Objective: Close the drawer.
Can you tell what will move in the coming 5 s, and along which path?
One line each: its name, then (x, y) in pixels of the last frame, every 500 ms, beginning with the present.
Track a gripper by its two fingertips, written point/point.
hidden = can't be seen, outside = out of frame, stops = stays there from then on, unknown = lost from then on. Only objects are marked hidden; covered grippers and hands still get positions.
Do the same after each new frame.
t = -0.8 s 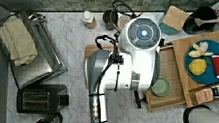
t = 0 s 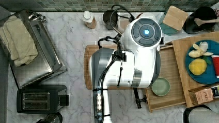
wooden drawer with black handle: (162, 78) (162, 78) (162, 78) (162, 78) (162, 78) (162, 78) (162, 78) (164, 77) (169, 76) (180, 73) (190, 71)
small green bowl: (161, 87) (161, 87) (161, 87) (161, 87) (161, 87) (161, 87) (161, 87) (162, 86) (168, 85) (176, 83) hidden
gripper: (127, 50)/(124, 48) (125, 55)/(122, 54) (121, 65)/(118, 65) (122, 69)/(119, 69) (125, 78)/(122, 79) (127, 82)/(124, 83) (128, 81)/(125, 81) (132, 83)/(129, 84) (136, 81)/(133, 82) (150, 79)/(148, 80) (165, 77)/(162, 77)

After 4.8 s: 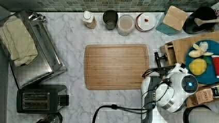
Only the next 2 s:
wooden drawer with black handle: (189, 71) (191, 71) (194, 70) stops
gripper: (161, 78)/(158, 79) (164, 73)/(162, 74) (163, 72)/(161, 73) stops

